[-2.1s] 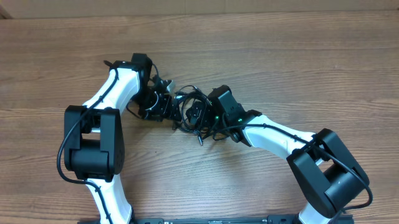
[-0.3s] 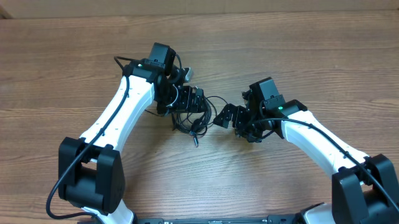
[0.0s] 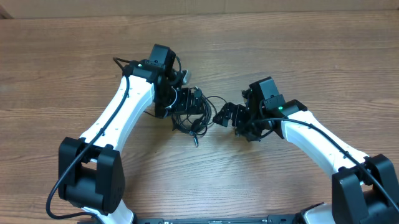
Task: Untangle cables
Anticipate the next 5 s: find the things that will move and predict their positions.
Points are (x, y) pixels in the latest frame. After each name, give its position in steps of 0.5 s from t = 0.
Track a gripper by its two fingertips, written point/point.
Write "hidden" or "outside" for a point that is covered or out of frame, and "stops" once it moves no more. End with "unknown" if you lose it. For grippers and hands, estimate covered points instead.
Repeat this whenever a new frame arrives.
thin black cable: (201, 112) (203, 112) (203, 112) (203, 112) (203, 112) (203, 112) (200, 101) (195, 82) (171, 76) (142, 74) (113, 72)
thick coiled black cable: (193, 115) (193, 115) (193, 115) (193, 115) (193, 115) (193, 115) (193, 114) (194, 111) (193, 106) (191, 100) (190, 95)
robot's left gripper: (176, 113)/(203, 111) (171, 115)/(198, 113) (169, 117)/(197, 115) (171, 114)/(199, 113) (172, 109)/(199, 108) (169, 109)/(197, 108) (172, 116)/(182, 115) (182, 78)/(182, 78) outside outside (94, 13)/(94, 13)
robot's right gripper: (215, 121)/(237, 131) (237, 117)/(262, 128) (268, 118)/(293, 133) (268, 115)/(293, 130) stops

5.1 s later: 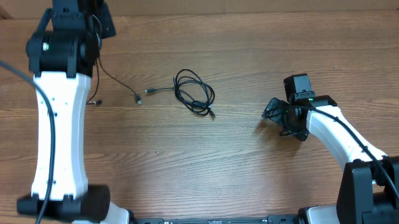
thin black cable: (107, 72) (69, 65) (76, 90) (78, 98) (76, 98) (76, 98) (69, 99) (53, 100) (57, 98) (61, 99) (65, 100)
robot's left gripper: (86, 18)/(86, 18) (33, 32)/(33, 32) (65, 85)/(66, 84) (44, 103)/(71, 85) (54, 81)/(58, 77) (114, 84)/(114, 84) (112, 105)/(115, 104) (87, 113)/(89, 113) (98, 103)/(104, 100) (161, 100)/(162, 100) (204, 123)/(204, 123)

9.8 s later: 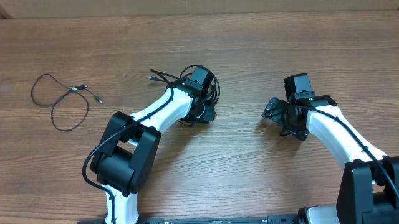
thick coiled black cable: (195, 89) (195, 89) (195, 89) (195, 89) (195, 89) (195, 89) (195, 89) (195, 89) (195, 89) (195, 87) (208, 88)
robot's left gripper: (201, 118)/(206, 118) (201, 118)/(206, 118) (201, 118)/(206, 118) (201, 118)/(206, 118) (202, 119)/(202, 119) (195, 89)/(195, 89) (193, 99)/(193, 99) (195, 94)/(199, 94) (213, 91)/(221, 92) (217, 93)/(226, 93) (233, 87)/(233, 87)

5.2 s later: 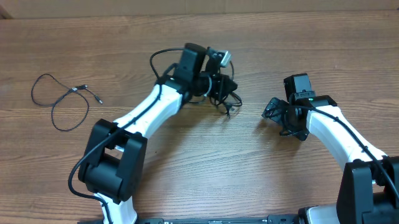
thick coiled black cable: (215, 89) (201, 104) (197, 103) (194, 103) (192, 105) (189, 108) stops
robot's left gripper: (235, 86)/(235, 86) (206, 110)/(206, 110) (189, 112)/(192, 113) (183, 112)/(187, 113) (181, 117)/(181, 117) (180, 120)/(195, 124) (177, 102)/(187, 105) (195, 113)/(204, 118) (194, 115)/(205, 122) (192, 117)/(205, 126) (192, 120)/(204, 128)

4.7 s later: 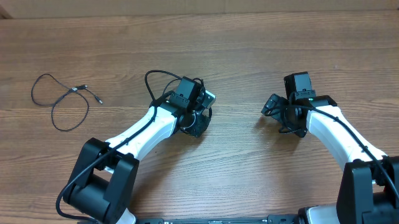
thick coiled black cable: (189, 108) (189, 108) (189, 108) (191, 107) (192, 106) (206, 108) (198, 107) (192, 107) (189, 108) stops
robot's left gripper: (192, 117)/(205, 126) (191, 120)/(204, 128) (197, 122)/(206, 130) (205, 129)/(211, 137) (210, 135)/(210, 135) (225, 121)/(225, 122) (204, 109)/(204, 109) (189, 114)/(189, 114) (173, 117)/(176, 117) (169, 121)/(179, 122) (182, 115)/(183, 115)

